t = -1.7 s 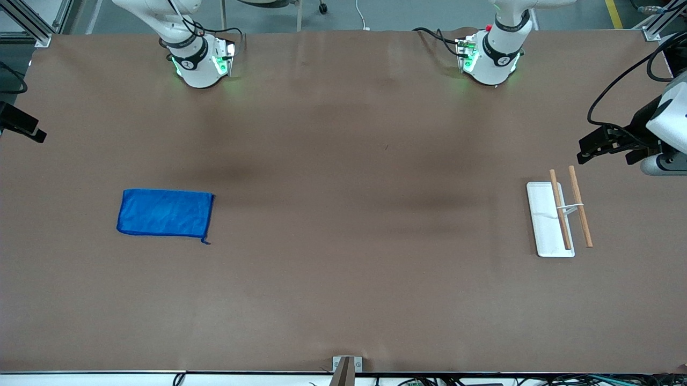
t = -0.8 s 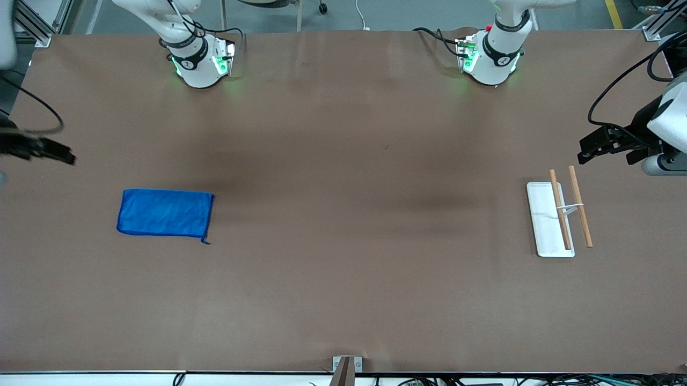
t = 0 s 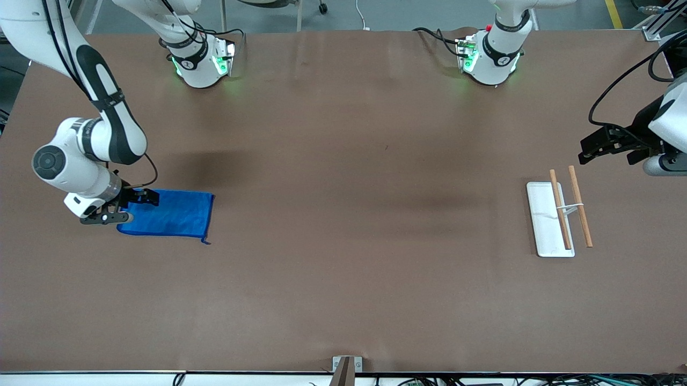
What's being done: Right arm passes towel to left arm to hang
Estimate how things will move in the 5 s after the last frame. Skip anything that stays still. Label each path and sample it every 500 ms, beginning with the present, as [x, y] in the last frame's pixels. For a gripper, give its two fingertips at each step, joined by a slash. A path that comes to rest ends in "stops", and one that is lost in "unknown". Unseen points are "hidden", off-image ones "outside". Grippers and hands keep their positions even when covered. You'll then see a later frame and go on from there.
blue towel: [165, 213] [166, 214] [167, 214] [166, 215] [158, 212] [171, 199] [253, 177] [325, 155] [364, 137] [385, 125] [391, 128]
robot's left gripper: [582, 161]/[627, 161] [582, 161]/[627, 161] [582, 160]/[627, 161] [582, 160]/[627, 161] [583, 160]/[627, 161] [583, 160]/[628, 161] [576, 162]/[620, 164] [566, 162]/[609, 165] [517, 134]/[549, 145] [465, 130]/[479, 142] [434, 144]/[434, 155]
robot's right gripper: [126, 205]/[154, 203] [136, 210]/[163, 208] [143, 212]/[165, 211] [152, 213]/[155, 213] [132, 206]/[133, 206] [158, 191]/[159, 191] [245, 167]/[247, 166] [318, 143]/[319, 142] [369, 123]/[369, 122] [381, 114]/[382, 114] [386, 116]/[387, 115]

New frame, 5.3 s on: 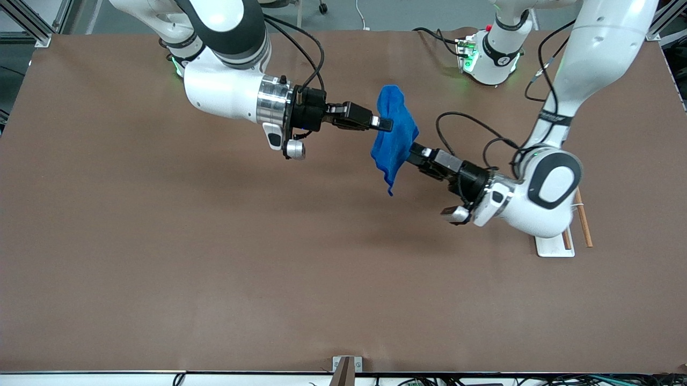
blue towel: [394, 136] [396, 138] [400, 140] [410, 145] [443, 161] [476, 177] [531, 173] [542, 182] [553, 191] [567, 199] [591, 199]
robot's left gripper: [411, 146]/[405, 154] [405, 150]/[395, 156] [417, 151]/[413, 153] [417, 151]/[416, 152] [434, 157]/[434, 157] [492, 160]/[493, 161] [532, 155]/[533, 156] [571, 161]/[572, 161] [585, 170]/[586, 170] [592, 186]/[592, 186] [633, 186]/[634, 186]
robot's right gripper: [391, 126]/[392, 125] [394, 129]/[394, 128] [394, 129]/[395, 129] [393, 130]/[394, 129] [360, 159]/[371, 153] [252, 201]/[276, 191] [134, 213]/[167, 209] [46, 174]/[83, 177] outside/[35, 129] stops

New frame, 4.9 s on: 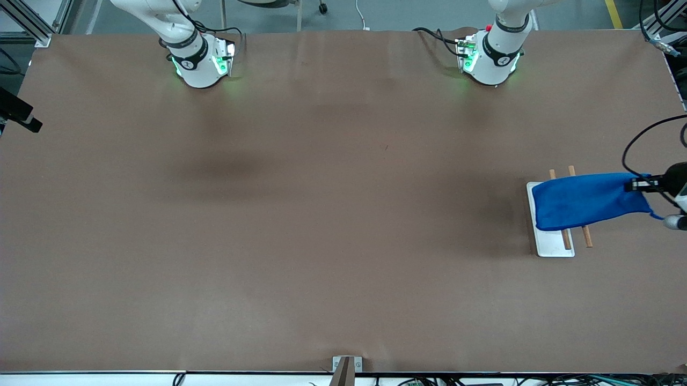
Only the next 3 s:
blue towel: [589, 199] [584, 199] [564, 202] stops
robot's left gripper: [625, 188]/[626, 188] [642, 180]/[645, 180] [628, 182]/[650, 176] [610, 202]/[649, 197] [610, 211]/[657, 208] [630, 171]/[681, 167] [616, 143]/[665, 140]

